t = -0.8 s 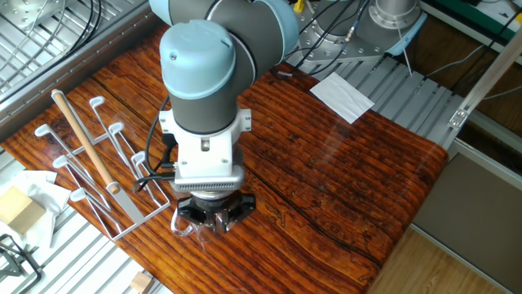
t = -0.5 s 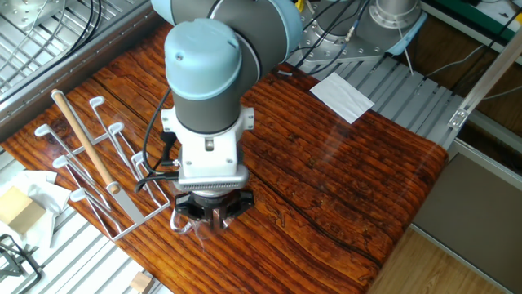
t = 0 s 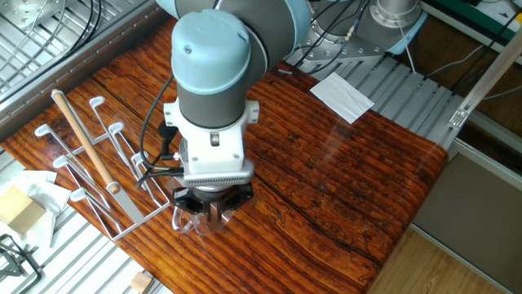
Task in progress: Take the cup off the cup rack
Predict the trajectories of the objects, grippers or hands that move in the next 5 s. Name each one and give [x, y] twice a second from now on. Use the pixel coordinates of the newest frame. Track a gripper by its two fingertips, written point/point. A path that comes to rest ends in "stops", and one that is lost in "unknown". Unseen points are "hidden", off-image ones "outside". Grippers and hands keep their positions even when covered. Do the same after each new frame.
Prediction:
clear glass cup with handle: [202, 213] [201, 209] [197, 203] [192, 196] [187, 189] [180, 181] [177, 174] [174, 169] [168, 163] [162, 158] [162, 158]
gripper: [222, 215]/[210, 216] [216, 209]/[204, 210] [209, 198]/[197, 199] [201, 186]/[189, 188] [193, 173]/[180, 175] [187, 162]/[172, 165] [183, 157]/[169, 160] [184, 149]/[170, 152] [183, 141]/[168, 144] [180, 123]/[168, 125] [187, 121]/[186, 121]

